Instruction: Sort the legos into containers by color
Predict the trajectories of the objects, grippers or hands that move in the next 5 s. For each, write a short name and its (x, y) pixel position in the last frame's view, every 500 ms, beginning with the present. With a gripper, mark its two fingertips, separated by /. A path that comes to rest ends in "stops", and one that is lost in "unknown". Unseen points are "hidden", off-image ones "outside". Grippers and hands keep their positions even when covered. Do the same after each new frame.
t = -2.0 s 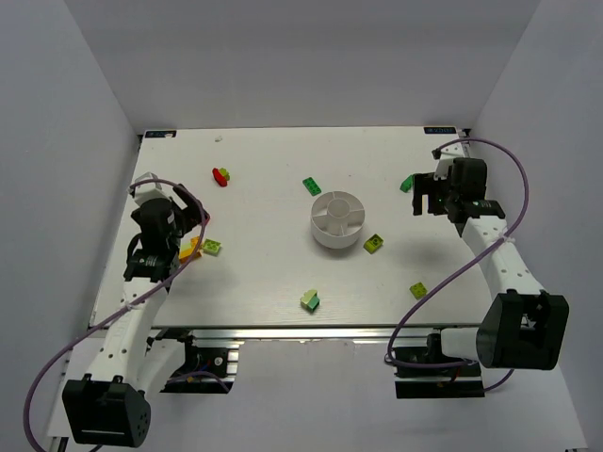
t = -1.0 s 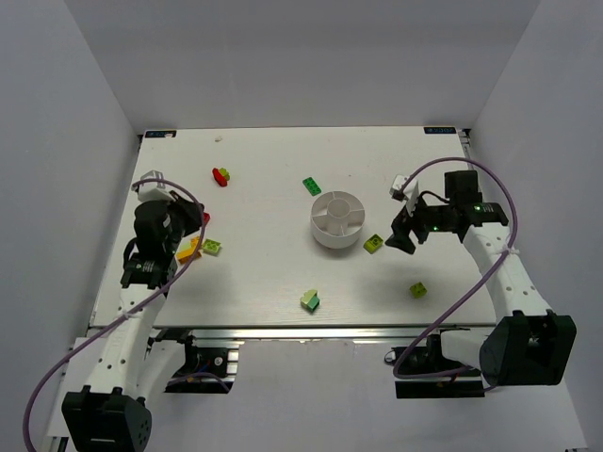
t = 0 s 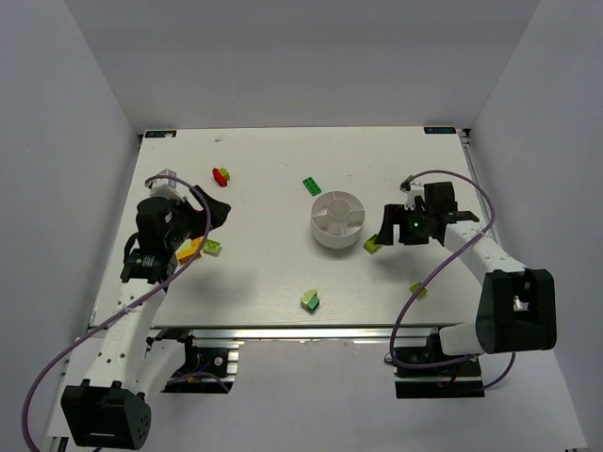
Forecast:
lime square brick: (373, 244) (373, 244) (373, 244) (373, 244) (373, 233) (373, 217) (372, 202) (362, 202) (356, 213) (351, 229) (351, 229)
robot's left gripper: (205, 215)/(228, 206) (202, 218)/(224, 207) (196, 215)/(217, 203) (191, 216)/(213, 203) (188, 220)/(209, 205) (186, 220)/(208, 205) (187, 218)/(208, 203) (188, 218)/(208, 203) (188, 219)/(208, 204) (195, 221)/(214, 207) (212, 218)/(212, 218)
robot's right gripper: (377, 240)/(399, 240) (380, 233)/(404, 243) (373, 230)/(395, 243) (367, 232)/(387, 245) (365, 237)/(380, 247) (368, 238)/(377, 244) (378, 215)/(387, 215) (361, 211)/(368, 206) (355, 208)/(361, 201) (351, 217)/(362, 203) (367, 216)/(377, 202)

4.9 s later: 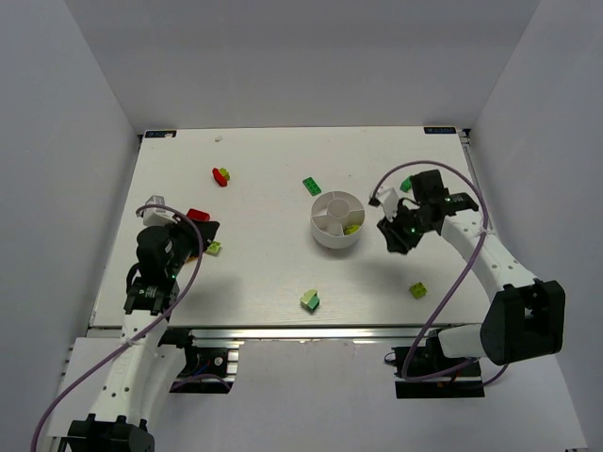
lime square brick: (418, 290) (418, 290) (418, 290) hidden (360, 214) (354, 215) (353, 223) stops
robot's left gripper: (214, 224)/(217, 222) (211, 230)/(224, 220) (211, 230)/(224, 220) (210, 230)/(223, 220) (209, 230)/(222, 220) (208, 232)/(221, 222) (208, 232)/(221, 222) (233, 213)/(233, 213) (277, 190)/(298, 182) (296, 188)/(321, 181) (300, 184)/(324, 177)
robot's right gripper: (389, 250)/(395, 241) (413, 305)/(428, 285) (416, 294)/(423, 286) (394, 258)/(401, 250) (360, 220)/(366, 211) (351, 221)/(357, 212) (349, 228)/(361, 212) (357, 211)/(367, 198) (363, 212)/(376, 197) (371, 217)/(387, 204) (375, 219)/(391, 208)

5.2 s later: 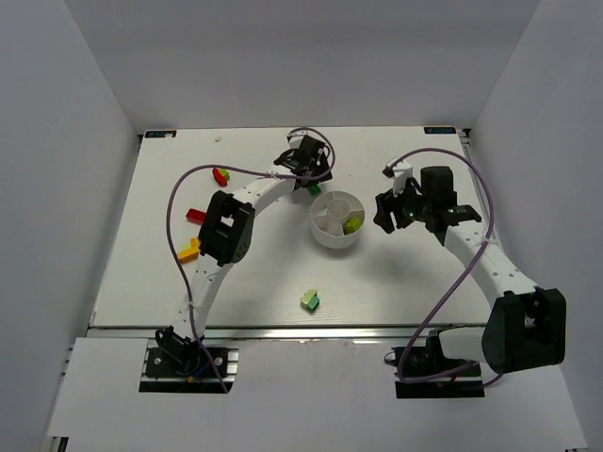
flat green rectangular brick: (312, 186) (305, 188) (278, 192) (282, 201) (290, 210) (303, 212) (313, 215) (320, 221) (323, 222) stops
robot's left gripper: (301, 184)/(324, 176) (299, 187)/(318, 184) (290, 190)/(302, 188) (270, 193)/(280, 191) (273, 206)/(282, 204) (290, 212)/(296, 208) (306, 209)/(309, 202) (308, 222)/(308, 212) (324, 226)/(323, 216) stops

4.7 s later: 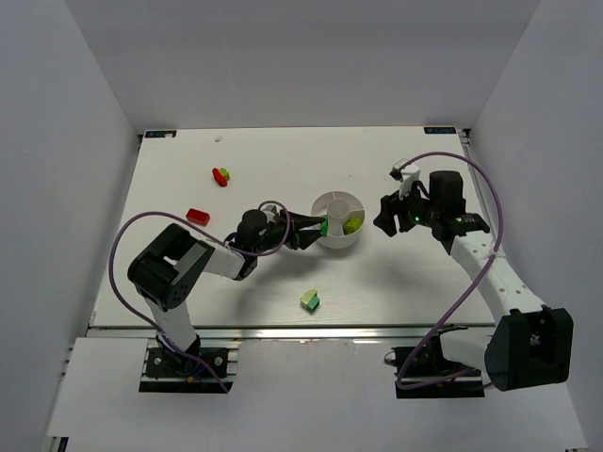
small green rounded brick: hidden hidden hidden hidden (407, 184) (407, 184) (407, 184) (409, 184) hidden hidden (323, 223)
robot's left gripper: (326, 230)/(325, 220) (326, 233)/(325, 218) (329, 227)/(328, 211) (326, 211)/(328, 200) (254, 183)/(276, 169) (232, 205)/(256, 190) (229, 207)/(253, 191) (228, 209)/(252, 193) (222, 214)/(246, 198) (215, 218)/(239, 202) (215, 220)/(238, 203)
robot's right gripper: (374, 221)/(390, 210) (375, 221)/(391, 210) (376, 220)/(392, 210) (398, 193)/(422, 192) (401, 177)/(422, 183) (403, 181)/(422, 187) (405, 181)/(419, 186) (405, 183)/(411, 185) (387, 170)/(392, 167) (319, 225)/(320, 217) (319, 222)/(322, 215)

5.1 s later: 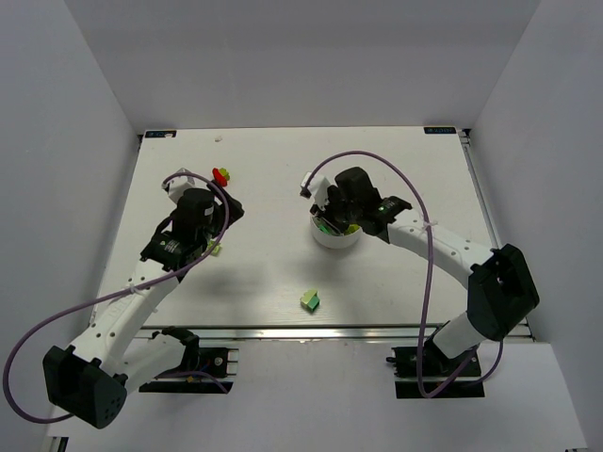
robot's left gripper: (214, 220)/(237, 203) (212, 220)/(236, 203) (219, 215)/(226, 209) (210, 223)/(227, 209) (207, 230)/(223, 215) stops
robot's right gripper: (322, 221)/(326, 214) (321, 224)/(327, 213) (325, 264)/(319, 238) (326, 303)/(320, 288) (330, 317)/(330, 301) (316, 318)/(322, 297) (313, 311)/(321, 294) (307, 301)/(314, 288) (304, 299)/(310, 287) (306, 303)/(311, 289) (309, 302)/(313, 292)

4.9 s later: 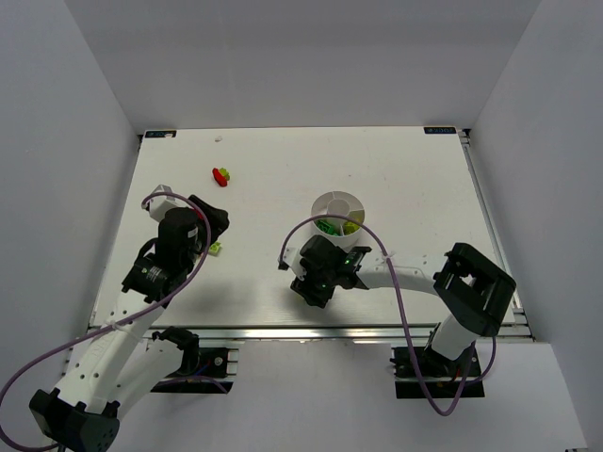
pale lime sloped brick: hidden (304, 293) (299, 280) (304, 263) (309, 246) (311, 241) (310, 239) (310, 234) (288, 216) (279, 212) (277, 216)
green square brick: hidden hidden (307, 282) (313, 266) (319, 248) (320, 243) (320, 241) (320, 236) (326, 235) hidden hidden
robot's left gripper: (207, 227)/(224, 211) (208, 226)/(226, 210) (229, 218)/(241, 208) (274, 224)/(286, 216) (290, 227)/(299, 221) (304, 238)/(313, 232) (306, 239)/(315, 234) (309, 238)/(314, 235) (306, 234)/(312, 231) (280, 217)/(286, 214) (277, 219)/(283, 215)
robot's right gripper: (308, 303)/(313, 291) (308, 302)/(312, 292) (306, 292)/(307, 280) (315, 261)/(314, 249) (318, 254)/(318, 241) (318, 250)/(318, 238) (318, 249)/(319, 237) (317, 246)/(317, 234) (317, 243)/(318, 231) (330, 243)/(330, 231) (332, 231)/(328, 220)

